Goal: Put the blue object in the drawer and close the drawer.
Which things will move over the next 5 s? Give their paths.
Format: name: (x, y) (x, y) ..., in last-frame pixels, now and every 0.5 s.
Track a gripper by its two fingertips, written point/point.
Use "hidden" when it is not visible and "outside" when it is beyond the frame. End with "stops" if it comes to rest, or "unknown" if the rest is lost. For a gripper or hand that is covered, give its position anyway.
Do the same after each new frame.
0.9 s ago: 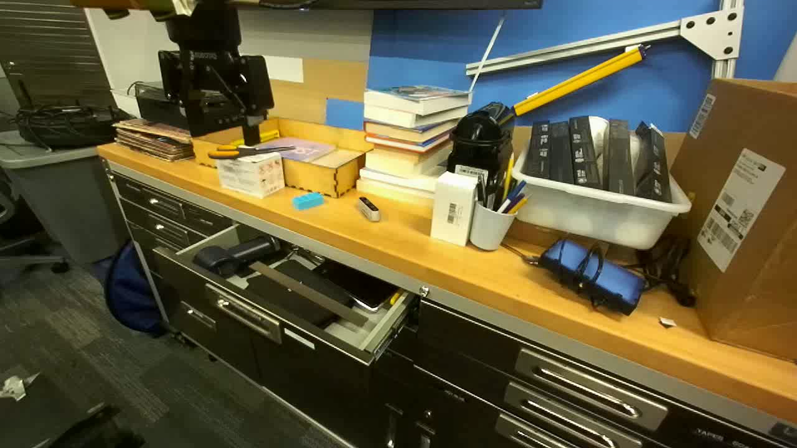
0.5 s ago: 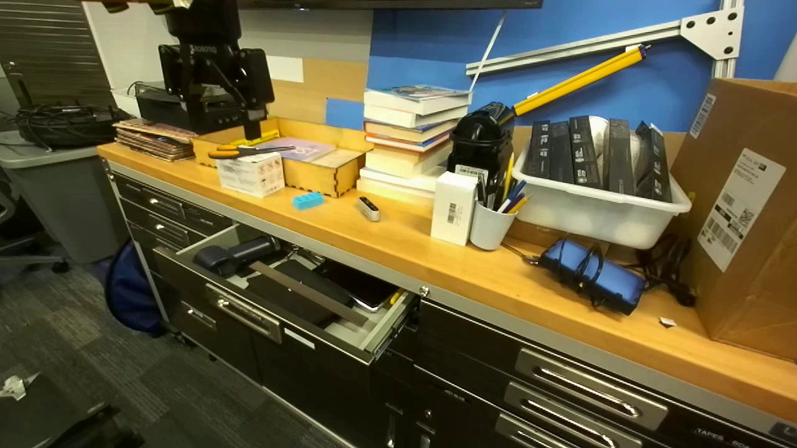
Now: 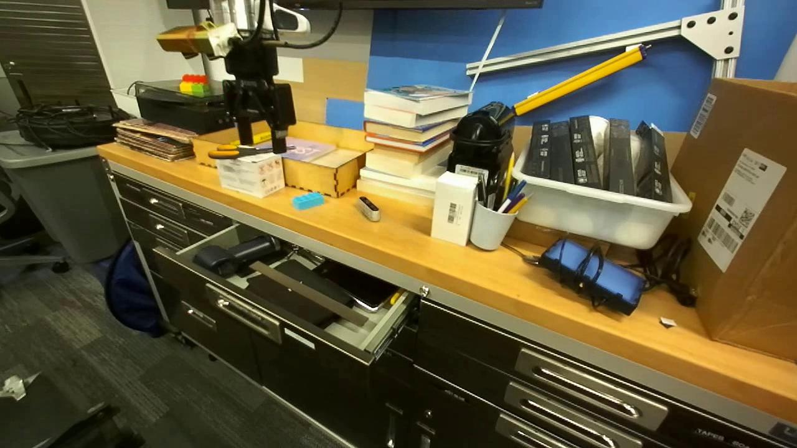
blue toy brick: (308, 200) (308, 200) (308, 200) (310, 202) (305, 217) (296, 240) (287, 263) (278, 287) stops
gripper: (281, 153)/(250, 146) (314, 182)/(293, 173) (314, 203)/(297, 193) (314, 208)/(307, 203) (311, 219)/(307, 214) (282, 264)/(280, 257) (274, 278)/(271, 265) (255, 315)/(256, 295) (236, 340)/(239, 317) (218, 338)/(218, 313) (233, 336)/(232, 315)

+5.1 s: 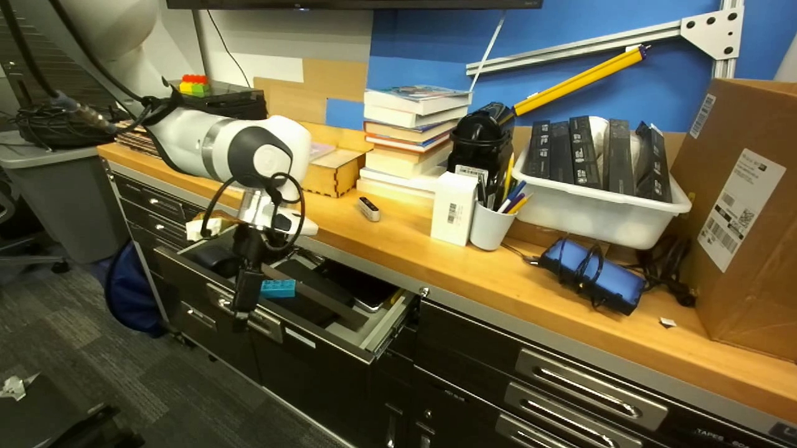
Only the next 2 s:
blue toy brick: (278, 287) (301, 270) hidden hidden hidden
black drawer with metal handle: (286, 296) (303, 286) (314, 279) stops
gripper: (237, 332)/(236, 313) (275, 300)/(271, 289) (297, 280)/(291, 271) (287, 247)/(274, 239) (269, 186)/(245, 176)

